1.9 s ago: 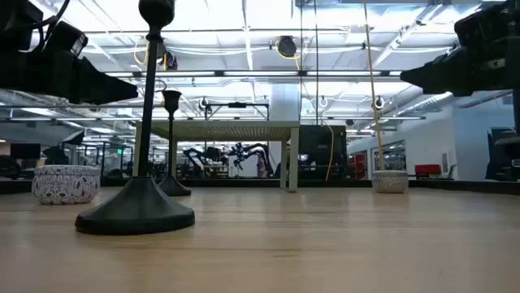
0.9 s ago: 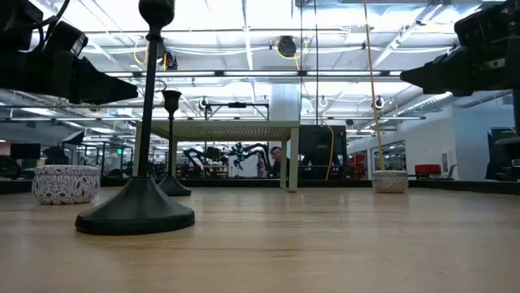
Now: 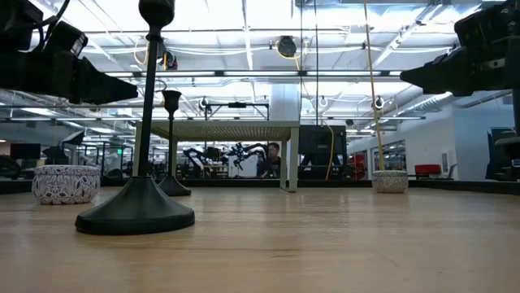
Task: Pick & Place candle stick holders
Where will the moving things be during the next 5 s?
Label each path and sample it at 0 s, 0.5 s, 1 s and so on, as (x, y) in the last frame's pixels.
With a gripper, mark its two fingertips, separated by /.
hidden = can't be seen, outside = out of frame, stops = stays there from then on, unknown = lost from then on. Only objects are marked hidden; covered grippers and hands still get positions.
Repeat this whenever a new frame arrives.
robot's right gripper: (405, 82)/(405, 82) (405, 82)/(405, 82) (405, 82)/(405, 82) (405, 82)/(405, 82) (405, 82)/(405, 82) (405, 82)/(405, 82) (405, 82)/(405, 82) (405, 82)/(405, 82) (405, 82)/(405, 82) (405, 81)/(405, 81) (403, 54)/(403, 54)

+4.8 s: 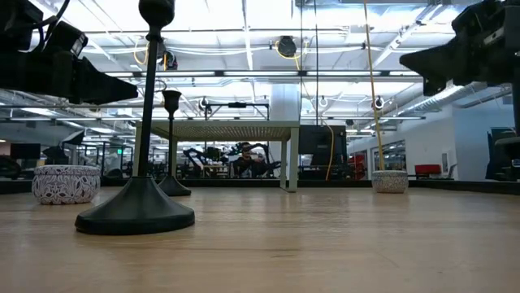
black candlestick holder: (171, 144) (171, 144) (171, 144) (171, 144) (171, 144) (171, 144) (171, 144) (171, 144) (173, 141) (182, 107) (194, 56)
robot's left gripper: (138, 95)/(135, 91) (138, 95)/(135, 91) (138, 94)/(136, 89) (139, 90)/(138, 66) (140, 89)/(135, 63) (149, 88)/(130, 57) (158, 125)/(155, 107) (183, 134)/(189, 128) (183, 141)/(184, 140) (192, 100)/(192, 99) (206, 30)/(206, 29)
robot's right gripper: (403, 65)/(403, 65) (405, 37)/(405, 37) (400, 51)/(396, 54) (394, 56)/(386, 64) (391, 67)/(384, 74) (388, 54)/(381, 61) (387, 59)/(380, 66) (387, 60)/(380, 67) (386, 66)/(379, 73) (385, 75)/(379, 82) (385, 72)/(378, 79)

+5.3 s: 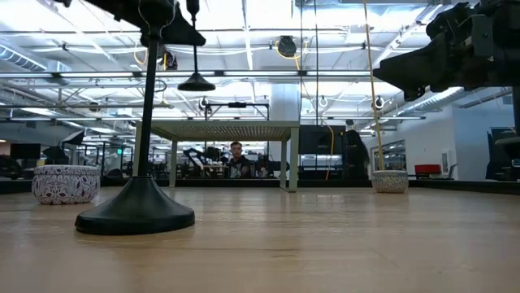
black candlestick holder: (195, 44) (190, 80) (186, 95) stops
black candlestick holder: (144, 118) (144, 118) (144, 118) (144, 118) (144, 118) (144, 118) (144, 118) (144, 118) (144, 118) (150, 108) (225, 52)
robot's left gripper: (204, 43)/(204, 42) (196, 80)/(197, 80) (191, 98)/(192, 98) (189, 98)/(191, 98) (176, 106)/(185, 106) (168, 105)/(174, 102) (165, 86)/(148, 75) (167, 108)/(130, 97) (179, 90)/(130, 77) (151, 47)/(147, 45) (230, 16)/(229, 15)
robot's right gripper: (385, 72)/(378, 79) (385, 72)/(378, 79) (386, 69)/(377, 79) (388, 67)/(376, 80) (390, 64)/(377, 82) (390, 51)/(374, 71) (372, 58)/(358, 78) (370, 64)/(358, 85) (370, 67)/(358, 87) stops

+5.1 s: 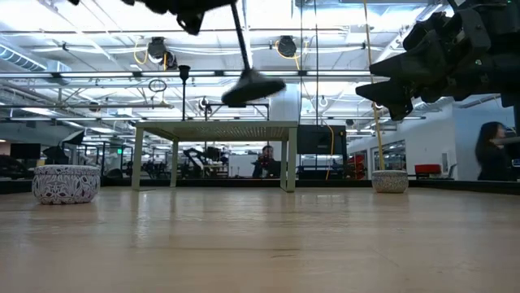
black candlestick holder: (243, 39) (234, 59) (225, 78) (222, 85) (219, 91) (218, 95) (226, 96) stops
robot's left gripper: outside (219, 25)/(219, 24) (223, 62)/(223, 62) (218, 81)/(219, 81) (216, 84)/(217, 84) (216, 84)/(217, 84) (216, 84)/(222, 82) (218, 89)/(225, 86) (223, 67)/(228, 62) (225, 51)/(229, 44) (225, 51)/(229, 45)
robot's right gripper: (370, 69)/(358, 89) (359, 80)/(354, 95) (359, 81)/(354, 95) (360, 88)/(356, 101) (361, 90)/(356, 104) (361, 90)/(356, 104) (361, 90)/(356, 104) (386, 72)/(365, 90) (434, 38)/(393, 58) outside outside

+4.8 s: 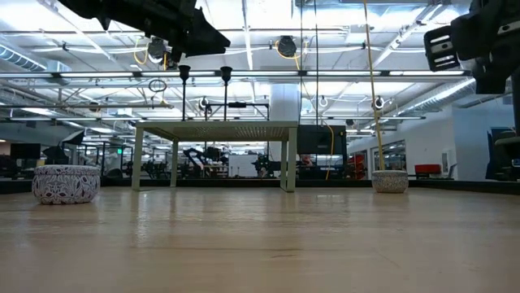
robot's right gripper: outside outside/(508, 15) outside outside outside outside outside outside outside outside/(510, 82) (459, 90)/(456, 91)

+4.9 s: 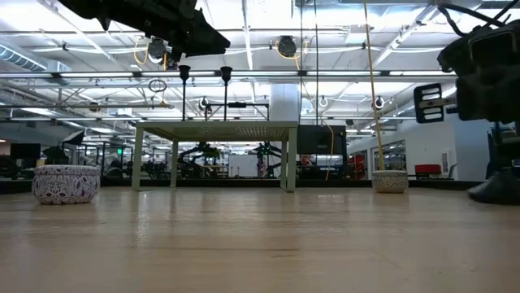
black candlestick holder: (498, 137) (396, 69) (334, 43) (301, 68) (268, 92) stops
robot's left gripper: (225, 51)/(229, 45) (225, 50)/(229, 44) (227, 45)/(230, 38) (228, 33)/(229, 24) (224, 43)/(223, 35) (223, 45)/(222, 37) (208, 69)/(206, 61) (178, 69)/(176, 57) (132, 68)/(127, 59) (112, 125)/(110, 121) (122, 127)/(118, 122)
robot's right gripper: (487, 95)/(485, 95) (377, 39)/(376, 40) (314, 8)/(314, 8) (258, 46)/(259, 46) (257, 80)/(257, 81) (252, 81)/(256, 83) (253, 80)/(264, 86) (279, 70)/(291, 74) (292, 49)/(300, 57) (300, 29)/(302, 45) (296, 24)/(298, 39)

